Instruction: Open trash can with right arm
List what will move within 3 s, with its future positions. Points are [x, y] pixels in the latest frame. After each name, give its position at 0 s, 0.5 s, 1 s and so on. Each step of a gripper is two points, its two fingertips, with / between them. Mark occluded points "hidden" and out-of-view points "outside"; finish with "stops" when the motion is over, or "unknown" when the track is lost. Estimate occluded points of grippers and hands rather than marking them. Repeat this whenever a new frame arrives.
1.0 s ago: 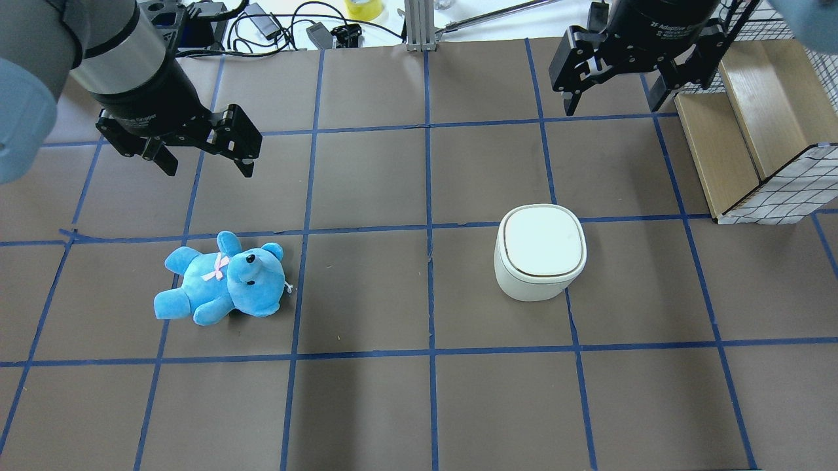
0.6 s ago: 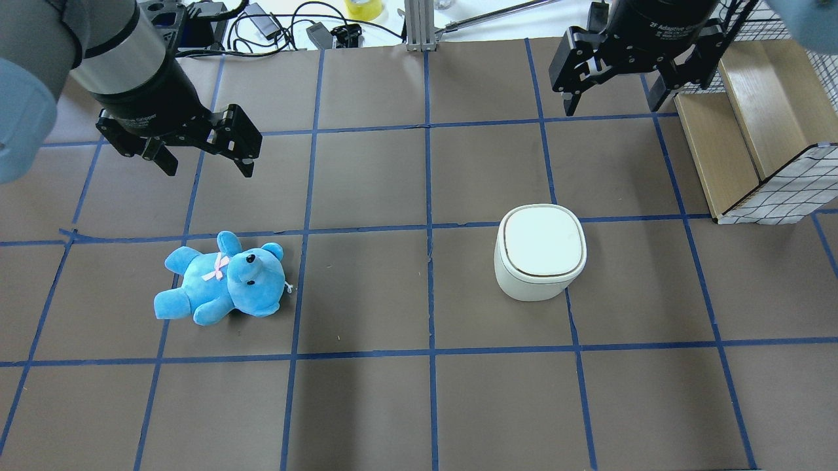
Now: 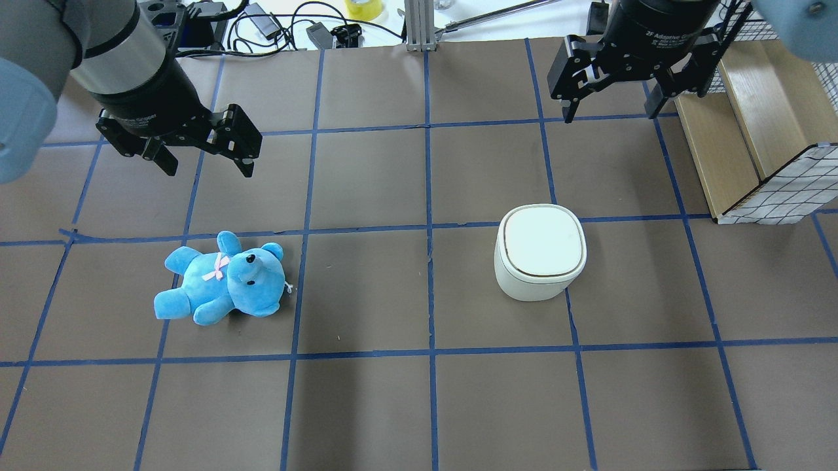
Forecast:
robot's right gripper: [569, 118]/[646, 114] [567, 151]/[623, 149] [570, 208]/[575, 208] [565, 238]/[565, 238] [566, 239]/[567, 239] [564, 182]/[606, 181] [567, 132]/[641, 130]

